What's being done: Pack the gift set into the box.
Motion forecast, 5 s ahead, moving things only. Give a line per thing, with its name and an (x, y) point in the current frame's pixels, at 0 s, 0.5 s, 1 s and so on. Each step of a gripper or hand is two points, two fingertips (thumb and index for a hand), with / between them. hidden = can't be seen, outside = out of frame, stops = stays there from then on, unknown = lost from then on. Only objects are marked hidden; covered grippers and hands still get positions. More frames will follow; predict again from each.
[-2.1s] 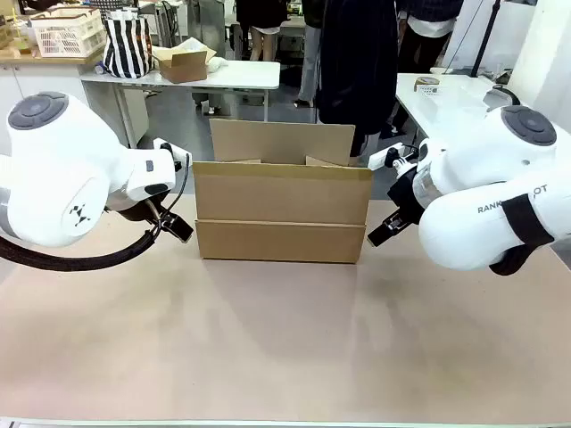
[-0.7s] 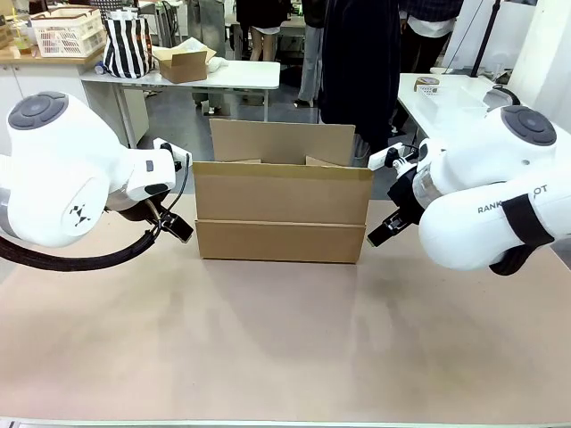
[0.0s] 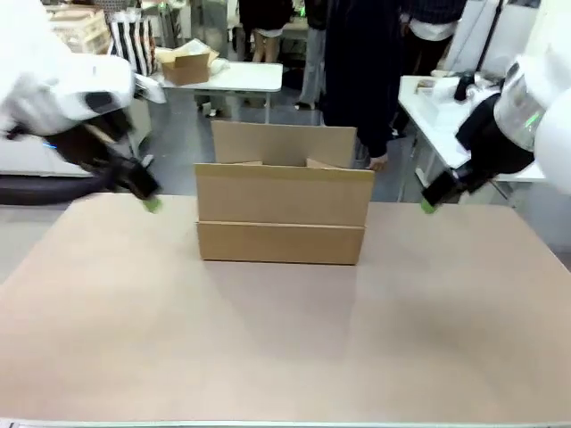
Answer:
white pen with black cap: hidden hidden hidden (495, 133) (495, 133) (495, 133) (495, 133) (493, 129) (478, 109) (454, 95) (452, 102)
hand on the left: (383, 168)/(373, 172) (382, 166)/(372, 171) (381, 166)/(371, 171) (379, 167)/(369, 171) (380, 167)/(370, 171) (392, 156)/(379, 162) (490, 111)/(490, 118) (485, 126)/(488, 129) (469, 110)/(467, 115) (456, 93)/(453, 99) (457, 96)/(454, 103)
robot's left gripper: (157, 212)/(121, 192) (135, 189)/(97, 166) (93, 144)/(102, 149) outside/(29, 90) outside/(35, 94) outside/(38, 96) (187, 71)/(156, 102) (240, 123)/(195, 120) (250, 131)/(207, 127) (259, 136)/(215, 144) (273, 170)/(233, 171)
robot's right gripper: (463, 195)/(423, 211) (482, 173)/(438, 194) (508, 133)/(489, 108) (567, 95)/outside outside outside stops

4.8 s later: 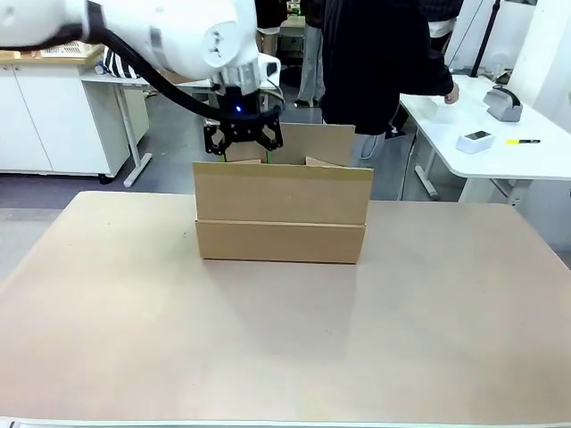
yellow and black marker: (523, 141) (523, 141) (523, 141) (523, 141) (523, 141) (523, 141) (524, 138) (484, 71) hidden hidden hidden
hand on the left: (456, 95)/(451, 103) (460, 98)/(457, 105) (463, 99)/(461, 106) (465, 84)/(461, 91) (448, 84)/(443, 94) outside outside outside outside (368, 166)/(360, 171) (363, 164)/(356, 170)
hand on the right: outside outside outside outside outside (500, 119)/(514, 125) (502, 132)/(516, 138) (464, 71)/(476, 74) (444, 83)/(452, 87) (433, 90)/(439, 96) (464, 80)/(472, 84)
robot's left gripper: (268, 160)/(226, 163) (280, 181)/(240, 178) (277, 190)/(238, 186) (271, 198)/(233, 193) (264, 205)/(227, 198) (257, 209)/(220, 199) (259, 208)/(222, 194) (256, 205)/(221, 188) (249, 203)/(217, 185) (244, 206)/(212, 188) (236, 186)/(202, 165)

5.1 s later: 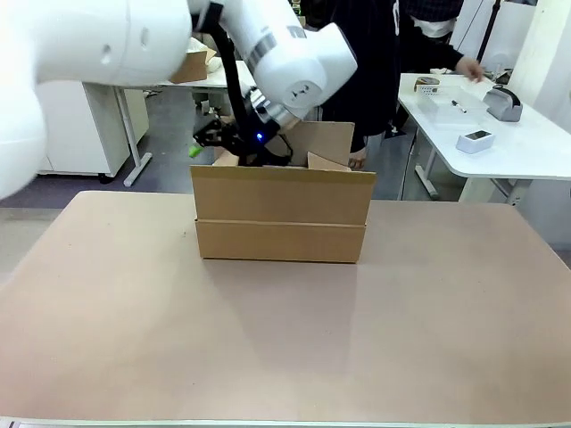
gray zippered pencil case: (502, 103) (491, 86) (479, 68) (464, 67) (456, 90) (456, 96) (455, 101) stops
small white box with black picture: (476, 142) (476, 142) (476, 142) (476, 142) (476, 142) (476, 142) (476, 142) (476, 142) (476, 136) (479, 114) hidden
hand on the left: (362, 164)/(355, 169) (366, 165)/(359, 170) (369, 165)/(362, 171) (369, 166)/(362, 171) (363, 166)/(356, 171) (361, 165)/(353, 171) (368, 163)/(358, 169) (397, 156)/(390, 160) (483, 131)/(494, 132) (483, 111)/(493, 111) outside
hand on the right: (470, 78)/(478, 81) (466, 68)/(474, 67) (463, 58)/(471, 52) (454, 60)/(462, 52) (452, 79)/(462, 73) (451, 86)/(463, 80) (449, 91)/(462, 85) (449, 92)/(465, 87) outside outside outside
robot's left gripper: (229, 179)/(195, 157) (197, 157)/(158, 138) (191, 167)/(149, 159) (184, 175)/(142, 176) (183, 178)/(146, 191) stops
robot's right gripper: outside outside outside outside outside outside (476, 69)/(462, 18) (357, 107)/(315, 99) (354, 130)/(307, 129) (324, 151)/(280, 155) (317, 183)/(277, 190)

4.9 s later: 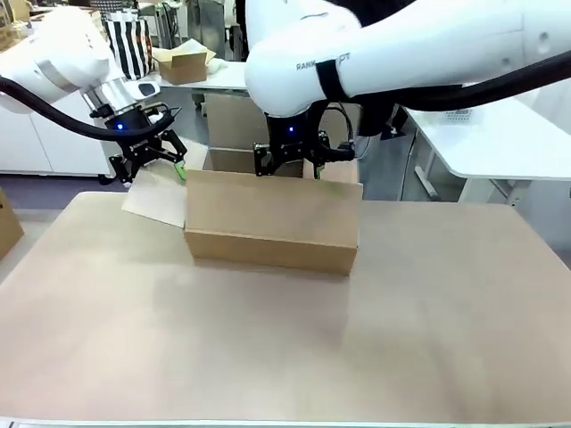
brown cardboard box: (270, 193) (275, 217) (275, 217) (275, 217) (275, 217) (279, 218) (284, 220) (287, 220) (291, 221) stops
white plastic basket: (451, 103) (451, 103) (451, 103) (451, 103) (451, 103) (451, 103) (451, 103) (451, 103) (449, 101) (432, 99) hidden
gray zippered pencil case: (455, 103) hidden (455, 103) (455, 103) (455, 103) (455, 103) (455, 103) hidden (453, 102) (436, 98) hidden
robot's right gripper: (317, 179)/(276, 186) (324, 188)/(285, 196) (326, 183)/(285, 189) (345, 193)/(302, 195) (335, 212)/(298, 211) (329, 223)/(292, 222) (352, 226)/(314, 232) (359, 221)/(322, 228) (365, 218)/(327, 226) (401, 206)/(357, 215) (427, 211)/(379, 215)

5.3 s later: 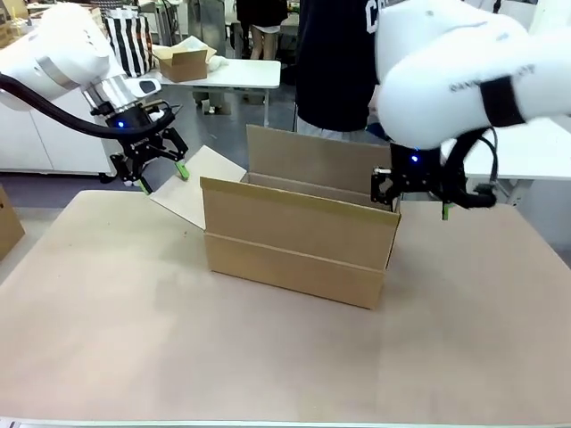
white plastic basket: hidden (368, 117) (362, 125) (353, 134) (336, 131) (316, 123) (296, 116) (285, 113) (289, 132) (301, 174) (305, 204)
gray zippered pencil case: hidden (375, 117) (366, 124) (356, 134) (338, 130) (319, 122) (299, 115) (291, 107) (296, 131) (303, 157) hidden
small white box with black picture: hidden (348, 114) (338, 121) (325, 129) (307, 124) (287, 115) (268, 107) hidden hidden (270, 138) hidden
white pen with black cap: hidden hidden hidden hidden hidden hidden (312, 137) (304, 137) (309, 162) (317, 186) hidden
hand on the left: outside (335, 113)/(332, 123) (323, 117)/(319, 126) (308, 121)/(302, 129) (289, 116)/(282, 124) (268, 108)/(260, 116) (247, 101)/(239, 108) (231, 85)/(218, 91) (234, 102)/(222, 108) (247, 145)/(236, 152) (253, 181)/(244, 189)
hand on the right: outside (384, 91)/(395, 98) (389, 103)/(398, 110) (395, 119)/(402, 125) (384, 115)/(391, 121) (368, 107)/(376, 114) (352, 98)/(360, 106) (365, 92)/(371, 102) (368, 115)/(376, 124) (369, 163)/(379, 170) (371, 201)/(381, 209)
robot's right gripper: (444, 218)/(393, 217) (449, 230)/(400, 220) (443, 226)/(399, 209) (446, 224)/(403, 210) (454, 218)/(412, 207) (451, 223)/(412, 211) (453, 218)/(413, 206) stops

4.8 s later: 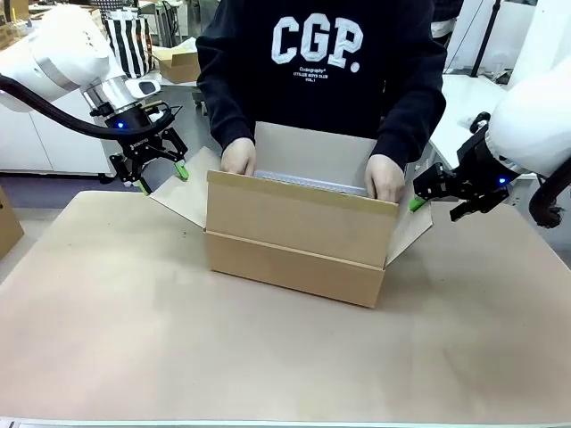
hand on the left: (250, 175)/(240, 182) (259, 191)/(249, 200) (265, 198)/(255, 207) outside outside outside outside outside outside outside (250, 167)/(247, 175)
hand on the right: (372, 196)/(383, 204) (369, 209)/(379, 217) (367, 211)/(377, 219) outside outside outside outside outside outside outside (399, 164)/(401, 175)
robot's left gripper: (184, 178)/(150, 193) (184, 178)/(150, 193) (184, 178)/(150, 193) (184, 178)/(150, 193) (184, 178)/(150, 193) (184, 178)/(150, 193) (184, 178)/(150, 193) (184, 178)/(150, 193) (186, 166)/(152, 184) (50, 44)/(54, 106) (15, 43)/(38, 109)
robot's right gripper: (453, 218)/(413, 206) (453, 218)/(413, 206) (453, 218)/(413, 206) (453, 218)/(413, 206) (453, 218)/(413, 206) (453, 218)/(413, 207) (453, 218)/(413, 206) (453, 218)/(413, 206) (455, 185)/(417, 168) outside outside

